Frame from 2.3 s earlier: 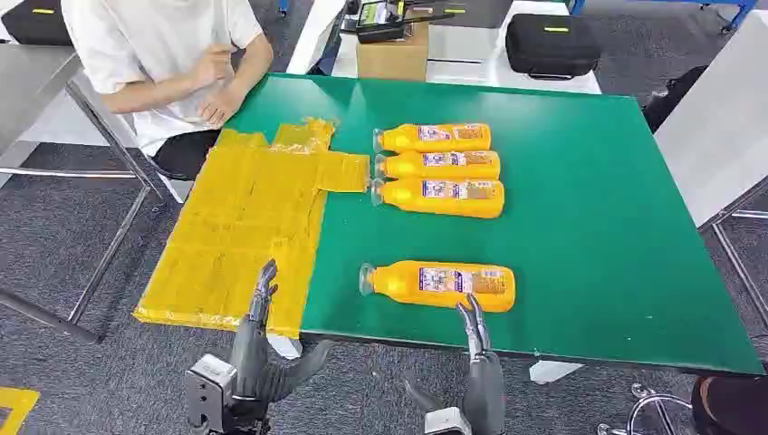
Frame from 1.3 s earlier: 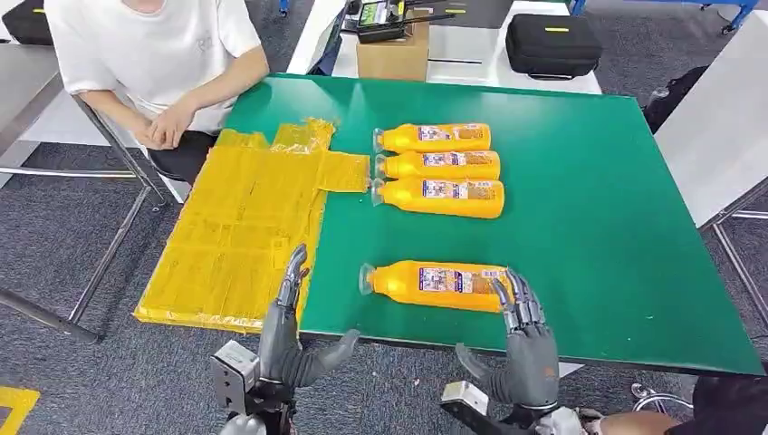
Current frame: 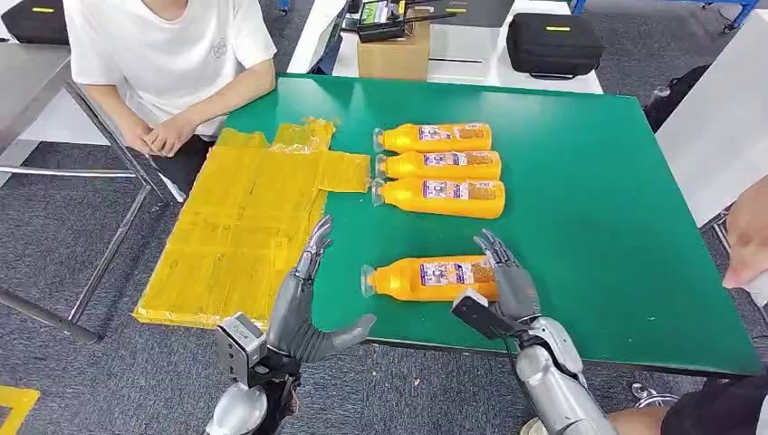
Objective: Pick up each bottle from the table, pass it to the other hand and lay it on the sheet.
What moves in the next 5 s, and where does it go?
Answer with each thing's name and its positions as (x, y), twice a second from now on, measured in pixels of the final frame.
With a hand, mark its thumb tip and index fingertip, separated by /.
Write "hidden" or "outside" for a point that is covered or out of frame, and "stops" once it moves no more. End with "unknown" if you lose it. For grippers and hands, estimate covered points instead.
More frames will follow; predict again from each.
orange detergent bottle: (440, 278) (437, 274) (435, 267) (431, 263) (471, 252) (486, 247) (413, 275) (326, 308) (334, 298) (330, 295) (318, 292)
left robot hand: (373, 317)/(329, 217) (378, 317)/(336, 214) (379, 312)/(337, 208) (375, 323)/(335, 218) (361, 324)/(322, 228) (354, 326)/(316, 236) (364, 342)/(337, 248) (378, 357)/(359, 258) (371, 356)/(340, 264) (359, 341)/(336, 268) (344, 331)/(326, 269)
right robot hand: (462, 303)/(475, 238) (459, 294)/(467, 235) (459, 284)/(467, 240) (457, 299)/(466, 252) (470, 298)/(502, 255) (468, 299)/(516, 258) (419, 329)/(451, 271) (370, 363)/(371, 282) (362, 353)/(374, 280) (357, 353)/(369, 280) (346, 351)/(359, 278)
left hand of seated person: (154, 137)/(157, 153) (156, 143)/(159, 159) (159, 147)/(161, 163) (157, 149)/(158, 165) (159, 148)/(161, 164) stops
right hand of seated person: (149, 133)/(148, 145) (152, 139)/(150, 153) (154, 143)/(152, 158) (153, 144)/(150, 160) (155, 144)/(153, 159) stops
human hand holding controller on the right: (754, 267)/(726, 285) (736, 274)/(693, 257) (740, 263)/(695, 248) outside outside outside outside outside outside outside outside

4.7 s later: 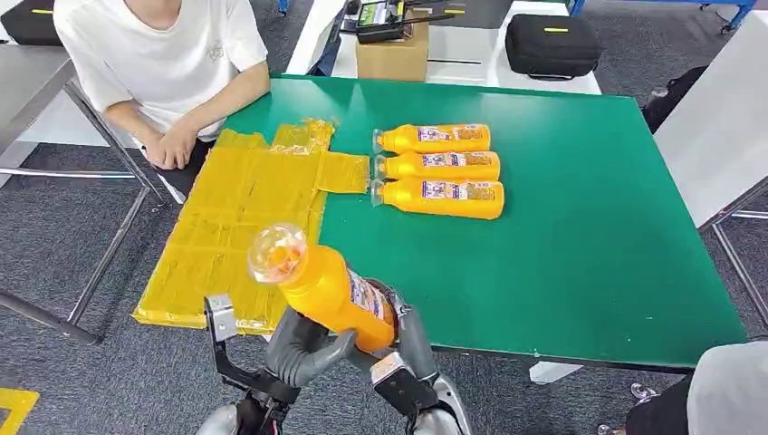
orange detergent bottle: (329, 293) (318, 291) (332, 289) (330, 284) (324, 255) (319, 237) (281, 238) (279, 234) (282, 236) (285, 238) (276, 217)
orange detergent bottle: (440, 197) (440, 197) (440, 197) (440, 197) (440, 197) (440, 197) (440, 197) (441, 202) (439, 243) (437, 284) (437, 290)
left robot hand: (354, 334)/(335, 269) (341, 330)/(323, 269) (346, 331)/(324, 267) (346, 326)/(321, 264) (330, 291)/(308, 233) (313, 266)/(302, 211) (294, 259)/(283, 213) (287, 261)/(281, 207) (283, 252)/(261, 193) (280, 243)/(241, 180) (261, 253)/(213, 179)
right robot hand: (355, 353)/(367, 280) (342, 351)/(357, 276) (340, 356)/(360, 272) (344, 358)/(367, 272) (382, 343)/(404, 274) (405, 332)/(424, 275) (400, 339)/(405, 277) (399, 344)/(400, 279) (382, 360)/(395, 288) (366, 376)/(389, 296) (400, 366)/(428, 291)
left hand of seated person: (163, 150)/(167, 167) (160, 150)/(164, 167) (157, 151)/(162, 168) (160, 150)/(165, 167) (170, 136)/(174, 150) (220, 97)/(224, 106) (373, 118)/(390, 111) (406, 203)/(445, 190) (407, 216)/(446, 207) (408, 229)/(446, 225) (286, 193)/(301, 215)
right hand of seated person: (162, 145)/(160, 162) (157, 144)/(155, 161) (155, 144)/(154, 161) (159, 146)/(157, 162) (166, 148)/(165, 165) (174, 149)/(175, 165) (181, 144)/(183, 159) (188, 148)/(191, 161) (190, 150)/(192, 162) (191, 151)/(193, 163) (184, 148)/(184, 163)
human hand holding controller on the right: outside outside outside (761, 282)/(739, 319) (723, 273)/(682, 310) (647, 268)/(593, 300) (558, 260)/(507, 293) (620, 209)/(561, 253) (686, 190)/(639, 204) (752, 171)/(717, 156) (763, 165)/(715, 134)

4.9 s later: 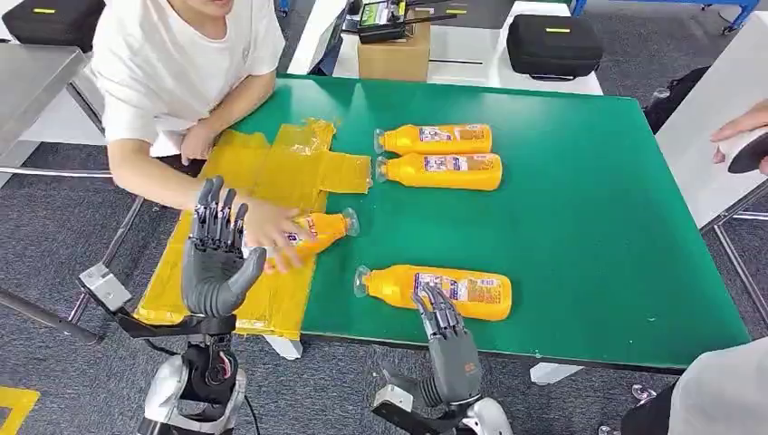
orange detergent bottle: (286, 239) (250, 156) stops
orange detergent bottle: (437, 291) (437, 290) (437, 290) (437, 283) (436, 273) (435, 261) (436, 252) (435, 255) (458, 246) (467, 238) (444, 243)
left robot hand: (260, 250)/(218, 178) (263, 263)/(199, 184) (277, 267)/(217, 183) (291, 266)/(233, 177) (309, 270)/(260, 180) (330, 279)/(294, 187) (344, 282)/(317, 190) (338, 280)/(299, 191) (332, 292)/(290, 219) (335, 305)/(297, 241) (345, 317)/(308, 250)
right robot hand: (384, 373)/(415, 294) (444, 347)/(462, 281) (451, 317)/(470, 254) (453, 310)/(473, 248) (456, 300)/(475, 244) (460, 290)/(477, 243) (464, 286)/(477, 243) (457, 299)/(474, 252) (460, 295)/(496, 253) (460, 288)/(506, 248) (444, 292)/(488, 247)
left hand of seated person: (296, 214)/(314, 237) (258, 136)/(265, 156) (250, 105)/(259, 133) (304, 103)/(323, 121) (323, 103)/(342, 115) (318, 105)/(332, 114) (319, 112)/(335, 124) (323, 116)/(344, 129) (321, 113)/(340, 123) stops
human hand holding controller on the right: (762, 166)/(713, 137) (764, 162)/(722, 127) (725, 163)/(672, 137) (689, 177)/(640, 156) (664, 184)/(623, 168) (647, 187)/(614, 175) (652, 172)/(620, 172) (723, 156)/(698, 156) outside outside outside

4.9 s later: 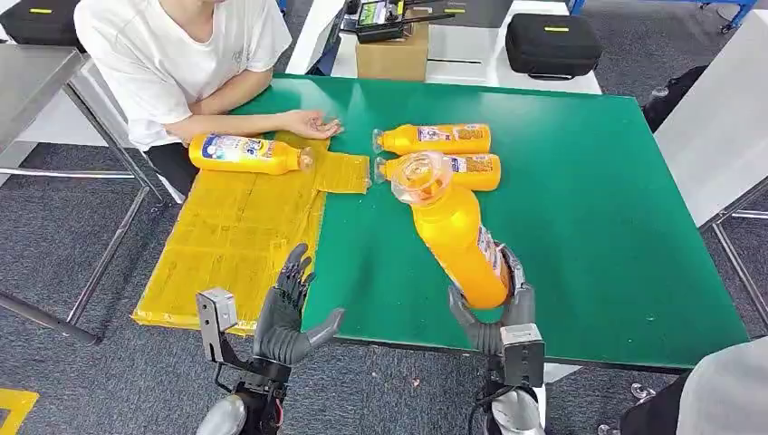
orange detergent bottle: (457, 238) (393, 261) (353, 279) (348, 289) (343, 299) (341, 303) (342, 303) (343, 299) (338, 290) (336, 285) (304, 248)
orange detergent bottle: (440, 171) (440, 171) (440, 171) (440, 171) (440, 171) (440, 171) (440, 171) (440, 171) (440, 171) (444, 172) (439, 222)
left robot hand: (341, 311)/(304, 245) (361, 338)/(325, 268) (374, 351)/(338, 274) (375, 343)/(337, 252) (376, 335)/(335, 230) (375, 332)/(339, 225) (372, 329)/(347, 238) (372, 320)/(359, 262) (366, 310)/(352, 254) (366, 302)/(348, 249) (334, 266)/(309, 216)
right robot hand: (452, 288)/(499, 245) (408, 308)/(441, 253) (378, 323)/(401, 261) (368, 332)/(387, 267) (359, 340)/(373, 274) (356, 345)/(366, 278) (356, 345)/(366, 280) (354, 344)/(370, 279) (352, 339)/(366, 254) (352, 335)/(364, 254) (349, 336)/(358, 257)
left hand of seated person: (322, 114)/(341, 124) (322, 115)/(340, 123) (323, 115)/(340, 122) (323, 115)/(340, 122) (323, 115)/(340, 122) (323, 115)/(340, 121) (323, 113)/(338, 120) (324, 105)/(334, 115) (390, 102)/(410, 85) (416, 180)/(455, 165) (411, 227)/(451, 209)

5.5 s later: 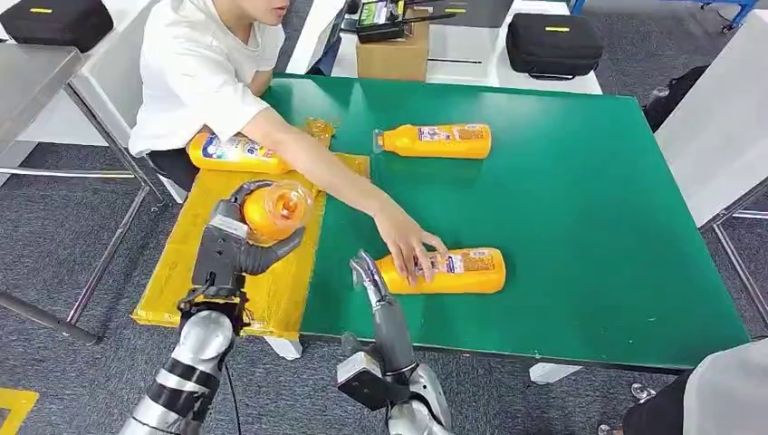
orange detergent bottle: (272, 211) (258, 222) (246, 231) (253, 231) (274, 233) (280, 234) (265, 220) (245, 192) (246, 184) stops
orange detergent bottle: (433, 272) (435, 280) (436, 286) (436, 286) (436, 287) (436, 287) (436, 287) (436, 287) (436, 287) (434, 285) (430, 278)
left robot hand: (302, 230)/(270, 183) (296, 238)/(275, 193) (292, 245)/(279, 202) (296, 250)/(288, 205) (303, 264)/(306, 207) (314, 267)/(314, 202) (316, 256)/(296, 189) (287, 245)/(233, 172) (281, 247)/(218, 170) (301, 241)/(246, 170) (312, 234)/(259, 168)
right robot hand: (347, 336)/(352, 261) (349, 338)/(350, 263) (351, 340)/(348, 264) (354, 337)/(350, 263) (358, 336)/(354, 260) (361, 334)/(358, 259) (362, 342)/(378, 266) (399, 350)/(440, 278) (465, 335)/(502, 271) (474, 321)/(502, 257) (466, 307)/(478, 245)
left hand of seated person: (406, 274)/(448, 254) (368, 176)/(395, 165) (302, 99)/(317, 99) (161, 126)/(172, 144) (194, 192)/(189, 229) (233, 208)/(226, 240) (218, 199)/(212, 226) (201, 168)/(192, 192) (203, 158)/(195, 181) stops
human hand holding controller on the right: outside outside (696, 289)/(625, 327) (700, 270)/(626, 309) (696, 271)/(633, 315) (728, 255)/(653, 298) outside (747, 150)/(714, 125) (715, 165)/(660, 147) (710, 194)/(650, 177) (707, 200)/(656, 181)

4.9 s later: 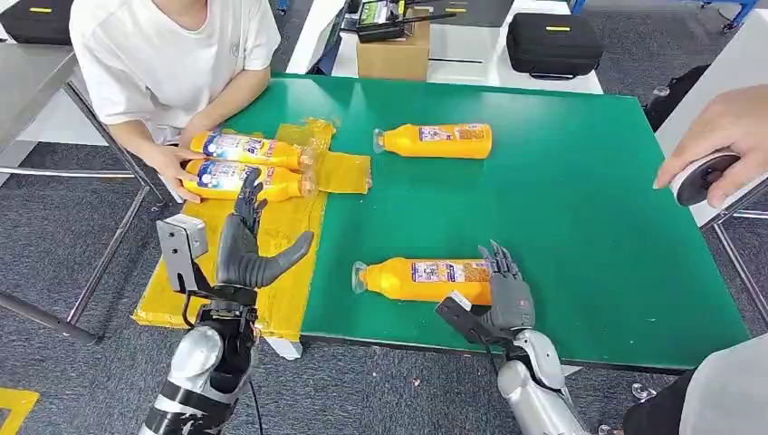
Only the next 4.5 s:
orange detergent bottle: (432, 280) (424, 272) (426, 260) (425, 262) (428, 262) (453, 243) (454, 249) (405, 271) (379, 275) (354, 279)
left robot hand: (311, 234)/(257, 168) (317, 234)/(269, 169) (319, 237)/(272, 171) (323, 236)/(278, 169) (315, 240)/(262, 171) (303, 260)/(240, 192) (328, 311)/(282, 230) (367, 352)/(342, 259) (370, 339)/(340, 260) (373, 327)/(337, 261)
right robot hand: (467, 310)/(480, 248) (461, 296)/(468, 237) (462, 278)/(473, 236) (461, 284)/(470, 241) (455, 293)/(468, 243) (456, 282)/(487, 239) (449, 289)/(483, 243) (415, 314)/(433, 253) (396, 317)/(411, 256) (377, 321)/(389, 259)
human hand holding controller on the right: (713, 202)/(656, 185) (683, 192)/(653, 166) (670, 192)/(638, 169) (693, 170)/(656, 168) (736, 122)/(692, 156) (765, 136)/(732, 170) (766, 192)/(761, 204) outside outside outside

